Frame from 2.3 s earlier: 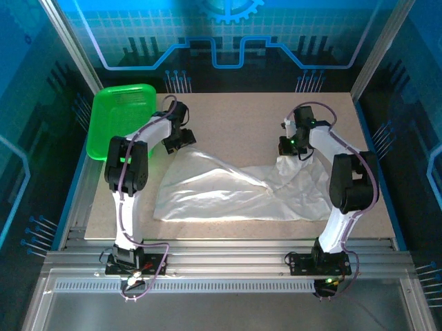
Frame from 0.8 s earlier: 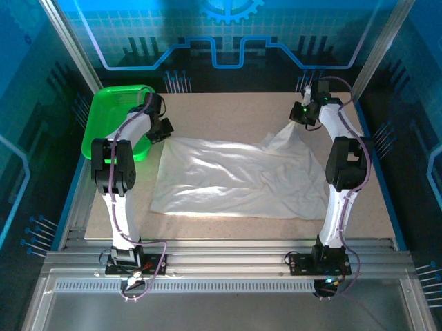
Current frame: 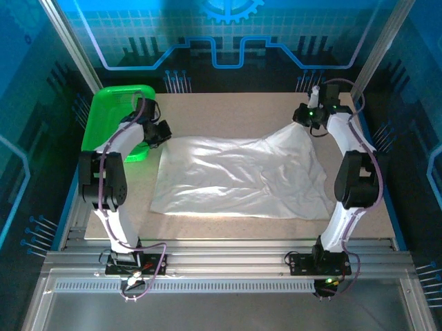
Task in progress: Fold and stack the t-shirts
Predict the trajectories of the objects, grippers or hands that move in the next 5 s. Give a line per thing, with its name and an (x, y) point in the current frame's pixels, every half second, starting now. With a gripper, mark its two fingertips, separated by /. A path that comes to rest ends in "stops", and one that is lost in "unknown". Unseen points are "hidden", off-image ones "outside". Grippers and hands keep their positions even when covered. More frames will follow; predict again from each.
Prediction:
white t-shirt with black print: (243, 177) (242, 181) (243, 190) (243, 192) (243, 192) (243, 192) (243, 192) (243, 192) (243, 192) (243, 192) (242, 186)
robot's left gripper: (167, 138)/(167, 138) (163, 144)/(164, 144) (160, 164)/(160, 164) (156, 181)/(161, 178) (177, 153)/(198, 147) (203, 163)/(225, 164) (198, 165)/(220, 166) (193, 168)/(216, 170) (193, 172)/(216, 173) (187, 170)/(210, 169) (183, 174)/(204, 171)
robot's right gripper: (294, 117)/(294, 117) (307, 139)/(308, 139) (317, 171)/(317, 171) (314, 193)/(316, 195) (292, 167)/(306, 174) (275, 177)/(286, 179) (278, 177)/(281, 177) (276, 185)/(277, 185) (263, 201)/(269, 201) (273, 182)/(285, 185) (285, 192)/(296, 198)

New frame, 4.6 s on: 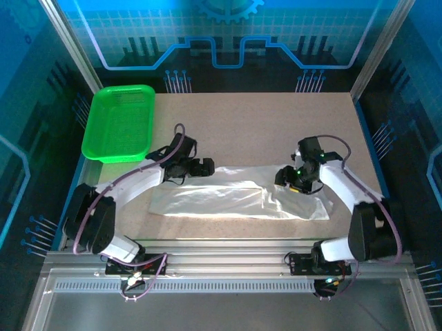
white t-shirt with black print: (243, 192) (242, 185) (237, 175) (227, 159) (245, 157) (245, 158) (245, 158) (245, 158) (244, 168) (246, 168) (246, 159)
robot's left gripper: (187, 170)/(210, 169) (179, 177)/(198, 174) (175, 183)/(195, 178) (200, 201)/(219, 197) (247, 201)/(265, 198) (213, 208)/(232, 204) (222, 216)/(235, 213) (227, 218)/(227, 218) (219, 230)/(219, 230) (221, 219)/(221, 218) (233, 151)/(233, 151)
robot's right gripper: (278, 184)/(290, 188) (286, 189)/(297, 196) (278, 156)/(290, 162) (241, 103)/(250, 114) (247, 73)/(260, 85) (261, 180)/(279, 190) (266, 211)/(280, 219) (270, 222)/(272, 223) (272, 232)/(273, 233) (278, 224)/(278, 225) (272, 148)/(272, 148)

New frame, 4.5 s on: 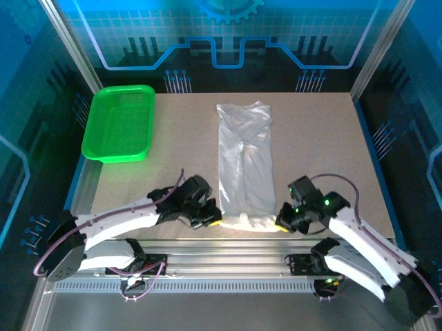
white t-shirt with black print: (246, 168) (246, 159) (246, 151) (246, 143) (246, 143) (246, 143) (246, 143) (250, 163) (251, 173) (250, 166) (250, 158)
robot's left gripper: (221, 220)/(221, 220) (234, 152)/(234, 152) (221, 140)/(221, 140) (213, 125)/(227, 115) (221, 171)/(236, 162) (226, 183)/(238, 174) (230, 181)/(230, 181) (223, 194)/(224, 194) (224, 199)/(224, 199) (230, 155)/(230, 155) (227, 141)/(227, 141)
robot's right gripper: (278, 225)/(278, 226) (272, 148)/(272, 148) (266, 136)/(267, 137) (264, 116)/(275, 126) (276, 169)/(287, 179) (273, 172)/(281, 182) (272, 174)/(272, 174) (275, 198)/(275, 198) (278, 202)/(279, 202) (280, 159)/(280, 159) (276, 144)/(276, 144)

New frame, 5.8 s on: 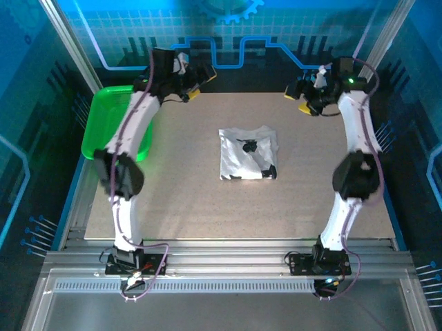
white t-shirt with black print: (249, 154) (249, 154) (249, 154) (249, 154) (248, 155) (247, 157) (247, 157) (247, 157) (248, 162) (247, 169) (246, 175)
robot's left gripper: (199, 91)/(214, 76) (198, 125)/(214, 117) (218, 132)/(231, 126) (220, 140)/(230, 135) (222, 142)/(226, 140) (219, 143)/(226, 140) (220, 139)/(230, 134) (224, 142)/(230, 139) (223, 146)/(223, 146) (220, 161)/(220, 161) (217, 166)/(217, 165)
robot's right gripper: (285, 96)/(298, 107) (278, 135)/(292, 143) (265, 127)/(277, 133) (258, 135)/(268, 139) (263, 141)/(263, 141) (266, 144)/(266, 144) (266, 144)/(266, 144) (266, 143)/(266, 144) (268, 149)/(268, 149) (273, 169)/(273, 170) (271, 175)/(271, 175)

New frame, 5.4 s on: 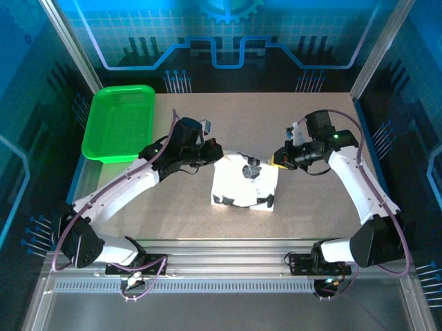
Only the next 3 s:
robot's left gripper: (222, 152)/(222, 152) (221, 146)/(221, 146) (220, 146)/(224, 144) (191, 128)/(212, 118) (136, 174)/(158, 164) (132, 165)/(155, 159) (138, 157)/(161, 154)
robot's right gripper: (273, 163)/(273, 163) (275, 157)/(275, 157) (269, 151)/(273, 155) (281, 138)/(296, 146) (297, 176)/(319, 181) (294, 158)/(317, 159) (289, 154)/(313, 153)

